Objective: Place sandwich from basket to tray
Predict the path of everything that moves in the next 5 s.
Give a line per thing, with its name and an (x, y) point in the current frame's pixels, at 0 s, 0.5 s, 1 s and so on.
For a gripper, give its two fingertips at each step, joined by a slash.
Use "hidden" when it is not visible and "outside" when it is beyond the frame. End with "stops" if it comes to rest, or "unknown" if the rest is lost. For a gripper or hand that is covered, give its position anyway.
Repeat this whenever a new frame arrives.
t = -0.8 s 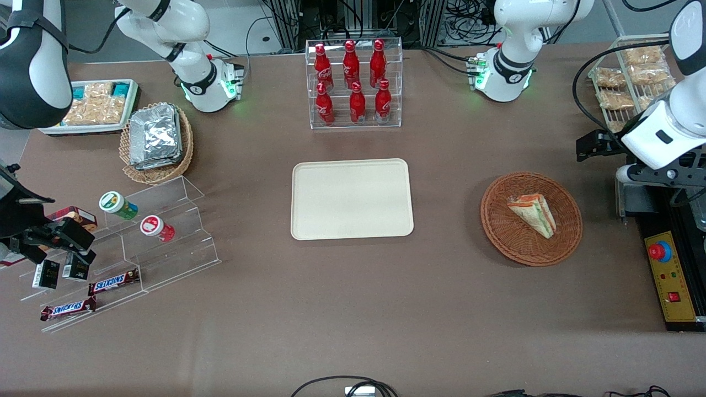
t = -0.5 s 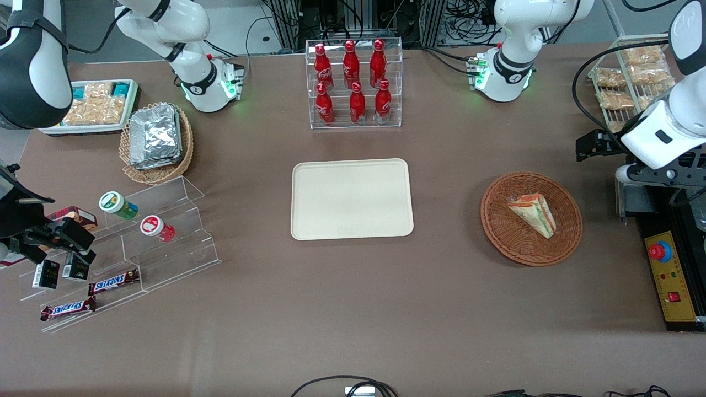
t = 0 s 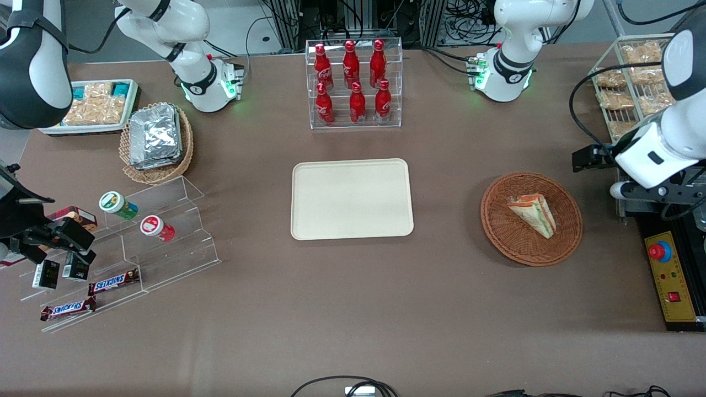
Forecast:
wrapped triangular sandwich: (534, 214) (534, 214) (534, 214) (534, 214) (534, 214) (534, 214) (534, 214) (534, 214) (537, 216) (537, 210) (504, 208)
gripper: (576, 168)/(620, 171) (567, 189)/(606, 186) (551, 200)/(585, 192) (540, 209)/(569, 196) (535, 213)/(561, 198) (528, 216)/(552, 201) (523, 219)/(546, 204) (528, 217)/(541, 208) (535, 215)/(541, 211) (535, 209)/(541, 206) (505, 207)/(511, 204)

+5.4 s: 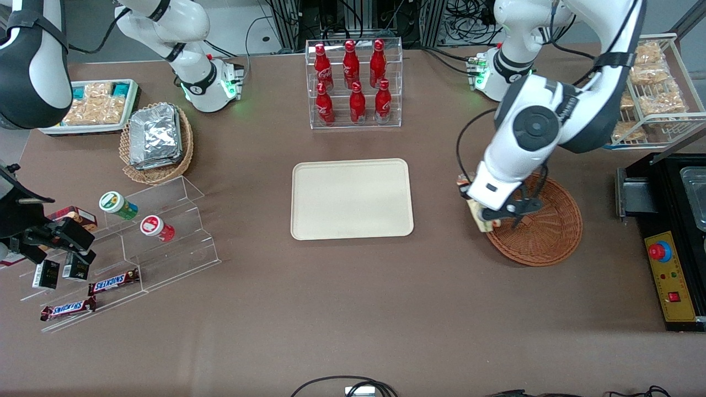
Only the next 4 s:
wrapped triangular sandwich: (478, 204) (431, 189) (396, 180) (382, 183) stops
gripper: (476, 198)/(483, 197) (425, 177)/(432, 177) (388, 167)/(393, 168) (378, 175)/(383, 176) (376, 183)/(383, 184) (367, 185)/(393, 187) (387, 208)/(419, 202) (435, 218)/(469, 206) (476, 213)/(513, 202)

